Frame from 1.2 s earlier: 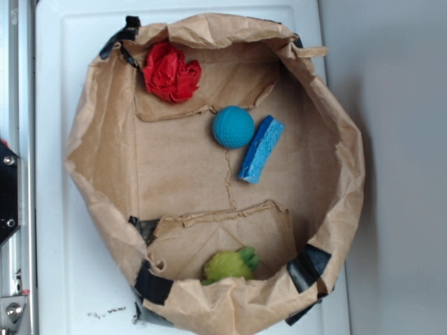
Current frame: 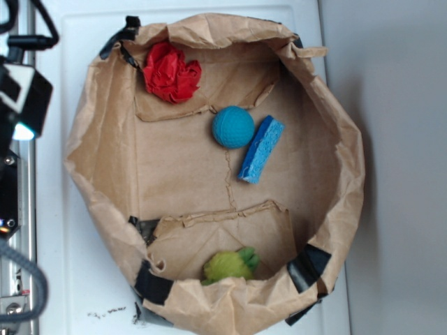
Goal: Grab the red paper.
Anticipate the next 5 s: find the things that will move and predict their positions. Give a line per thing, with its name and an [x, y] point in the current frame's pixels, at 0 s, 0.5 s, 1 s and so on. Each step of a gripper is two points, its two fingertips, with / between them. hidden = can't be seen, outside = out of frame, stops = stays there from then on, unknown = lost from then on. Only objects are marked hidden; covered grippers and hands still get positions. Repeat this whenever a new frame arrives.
robot's right gripper: [35, 159]/outside [35, 159]/outside [161, 175]/[127, 266] [270, 141]/[249, 220] [270, 136]/[250, 214] [274, 106]/[254, 176] [264, 86]/[241, 153] [255, 68]/[229, 134] [256, 59]/[227, 124] [251, 63]/[221, 124] [224, 81]/[190, 142]

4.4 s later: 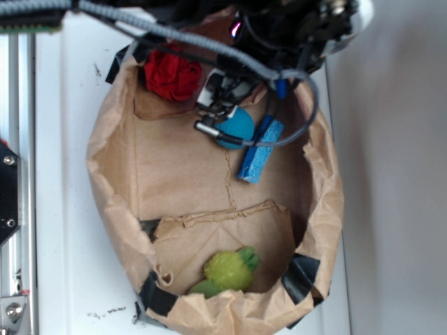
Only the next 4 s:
crumpled red paper: [172, 72] [172, 72] [172, 72] [172, 72] [172, 72] [172, 71] [175, 68] [178, 65] [180, 61]
robot's right gripper: [254, 59]/[224, 122] [226, 77]/[192, 138] [227, 97]/[194, 158] [239, 117]/[209, 174] [245, 102]/[215, 157] [242, 82]/[208, 134] [233, 62]/[196, 111] [214, 70]/[179, 115] [219, 81]/[203, 105]

